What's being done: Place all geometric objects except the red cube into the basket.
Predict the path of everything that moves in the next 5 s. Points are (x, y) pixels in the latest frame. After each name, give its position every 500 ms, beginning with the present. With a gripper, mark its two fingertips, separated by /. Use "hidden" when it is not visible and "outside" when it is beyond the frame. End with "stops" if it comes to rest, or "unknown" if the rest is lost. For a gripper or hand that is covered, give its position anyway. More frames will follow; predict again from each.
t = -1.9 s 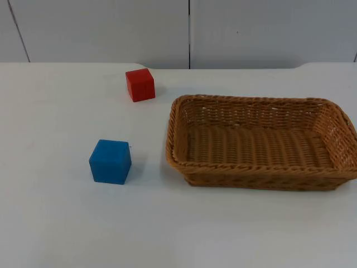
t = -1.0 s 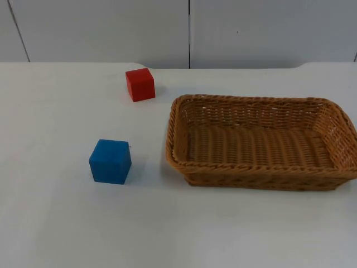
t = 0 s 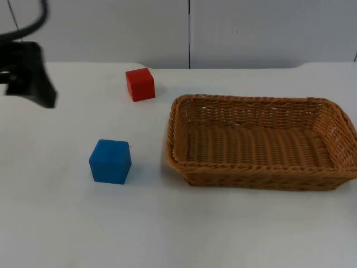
blue cube: (110, 161) (110, 161) (110, 161) (109, 162) (88, 97) (120, 69) (227, 89) (216, 128) (216, 136) stops
robot's left gripper: outside/(53, 104) (88, 123)/(138, 128) (83, 158)/(131, 165) (97, 165)/(123, 168) (73, 89)/(101, 95) (121, 67)/(148, 72) (217, 86)/(241, 94) (207, 126)/(228, 137) (199, 118)/(241, 136) (192, 47)/(244, 63) (98, 104)/(149, 117)

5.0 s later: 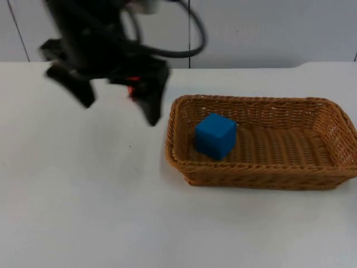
robot's left gripper: (98, 104)/(149, 117) outside/(25, 151) outside outside outside outside stops
robot's right gripper: outside outside outside outside outside outside outside outside outside (314, 89)/(334, 82) (279, 118)/(297, 111)

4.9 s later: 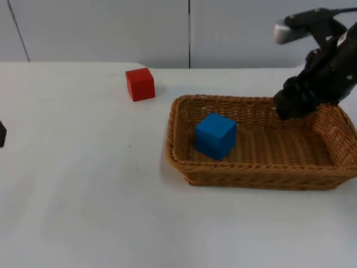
robot's right gripper: (280, 111)/(299, 104) (269, 136)/(299, 126) (305, 41)/(342, 32) outside outside outside outside outside outside outside outside

